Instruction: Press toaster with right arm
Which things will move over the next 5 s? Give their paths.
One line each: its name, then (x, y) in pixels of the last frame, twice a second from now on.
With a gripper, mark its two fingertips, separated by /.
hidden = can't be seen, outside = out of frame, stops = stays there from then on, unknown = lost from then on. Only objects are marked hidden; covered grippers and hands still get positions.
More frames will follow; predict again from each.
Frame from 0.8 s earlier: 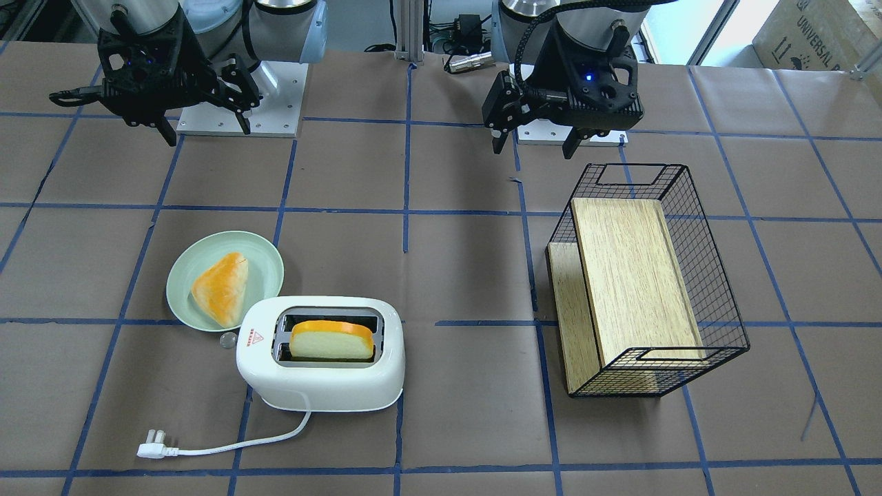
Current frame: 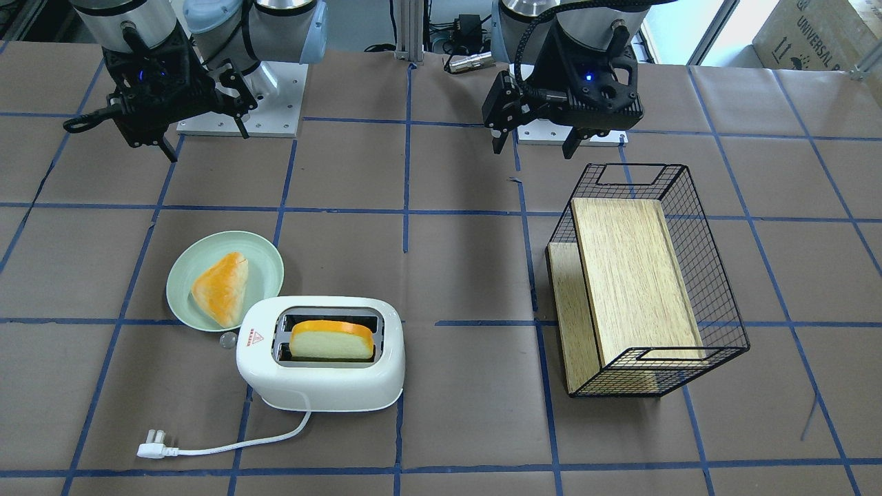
left gripper: (174, 160)/(245, 136) (174, 234)/(213, 202) (187, 276)/(213, 253) (202, 315)/(217, 302) (214, 340)/(222, 333) (221, 345)/(227, 339) (227, 350)/(232, 344) (230, 355)/(235, 349) (233, 360)/(239, 354) (234, 361)/(240, 355) (226, 349)/(233, 343)

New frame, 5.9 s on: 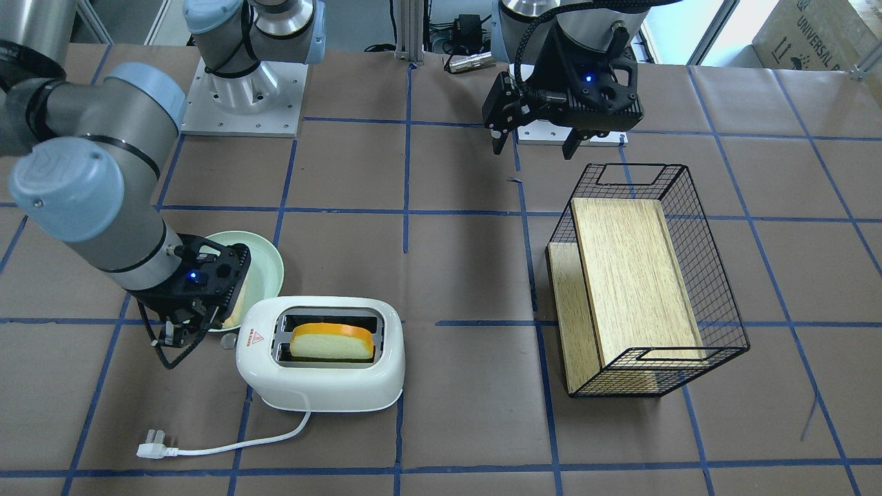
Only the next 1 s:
left gripper: (211, 328)/(222, 320) (189, 270)/(227, 259) (166, 212)/(232, 198)

